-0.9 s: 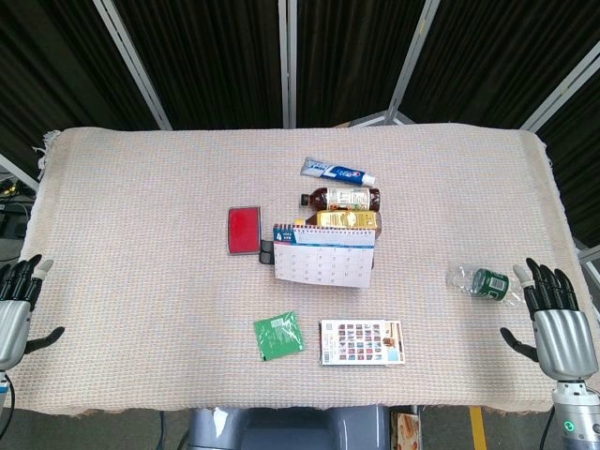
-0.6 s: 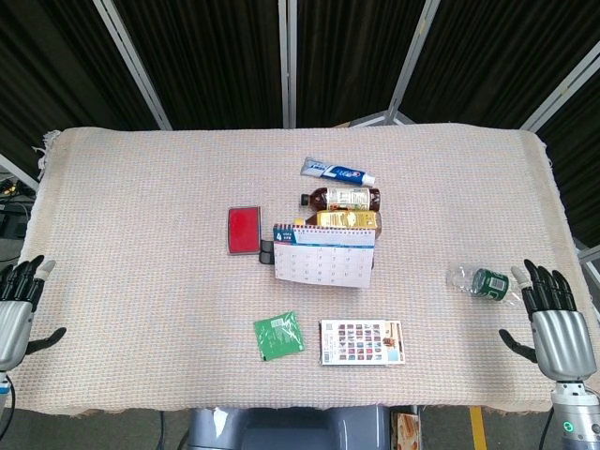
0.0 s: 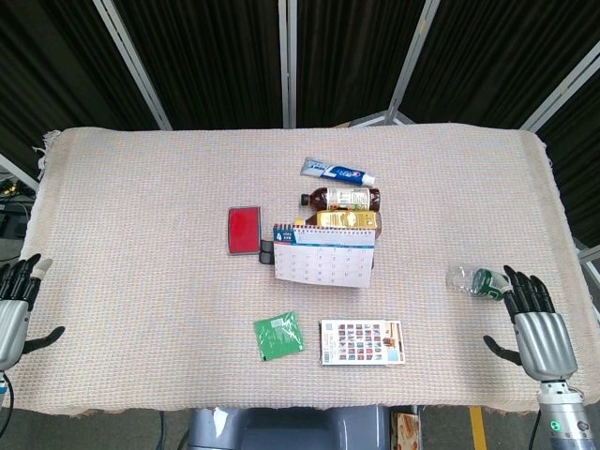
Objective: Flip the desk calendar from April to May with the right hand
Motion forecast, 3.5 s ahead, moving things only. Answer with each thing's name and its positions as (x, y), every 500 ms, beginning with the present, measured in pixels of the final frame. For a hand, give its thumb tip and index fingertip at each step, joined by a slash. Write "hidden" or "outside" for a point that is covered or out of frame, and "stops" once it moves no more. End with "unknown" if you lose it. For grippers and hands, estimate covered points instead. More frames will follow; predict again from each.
spiral-bound desk calendar: (323, 255) (323, 255) (323, 255) (323, 255) (322, 260) (325, 251) (326, 234) (324, 234)
left robot hand: (62, 328)/(50, 261) (57, 323)/(38, 255) (53, 320)/(32, 251) (58, 321)/(37, 252) (57, 321)/(36, 252) (56, 319)/(33, 251) (58, 317)/(34, 250) (62, 318)/(39, 250)
right robot hand: (486, 337)/(496, 275) (430, 317)/(427, 277) (370, 312)/(373, 273) (368, 319)/(372, 278) (361, 323)/(364, 281) (370, 292)/(381, 258) (365, 255)/(378, 207) (352, 252)/(360, 199)

